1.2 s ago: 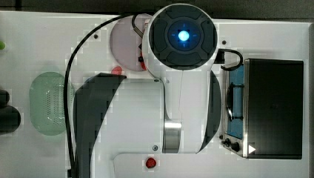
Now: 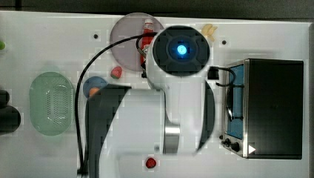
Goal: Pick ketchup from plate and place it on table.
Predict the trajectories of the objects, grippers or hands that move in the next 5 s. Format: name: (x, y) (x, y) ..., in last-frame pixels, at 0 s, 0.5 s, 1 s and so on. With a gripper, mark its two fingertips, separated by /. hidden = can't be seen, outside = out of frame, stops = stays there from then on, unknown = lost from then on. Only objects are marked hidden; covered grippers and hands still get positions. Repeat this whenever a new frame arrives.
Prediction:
red ketchup bottle: (148, 44) (148, 44) (148, 44) hidden hidden hidden hidden hidden hidden (179, 51) (174, 68)
gripper: (176, 97)/(153, 75) (168, 80)/(145, 65) (168, 70)/(145, 62) (165, 62)/(143, 57) (163, 54)/(143, 51) (162, 51)/(143, 48) (157, 50)/(144, 49) (156, 48)/(143, 46) (168, 48)/(150, 45) (186, 69)/(166, 63) (179, 101)/(164, 96)

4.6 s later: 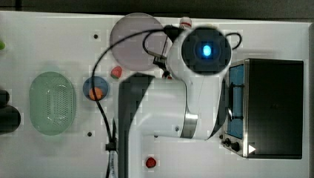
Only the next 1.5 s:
red ketchup bottle: (179, 51) (174, 70) (169, 90) (166, 99)
gripper: (187, 72)/(167, 66) (178, 105)/(163, 100) (174, 111)/(161, 106) (177, 102)/(157, 95)

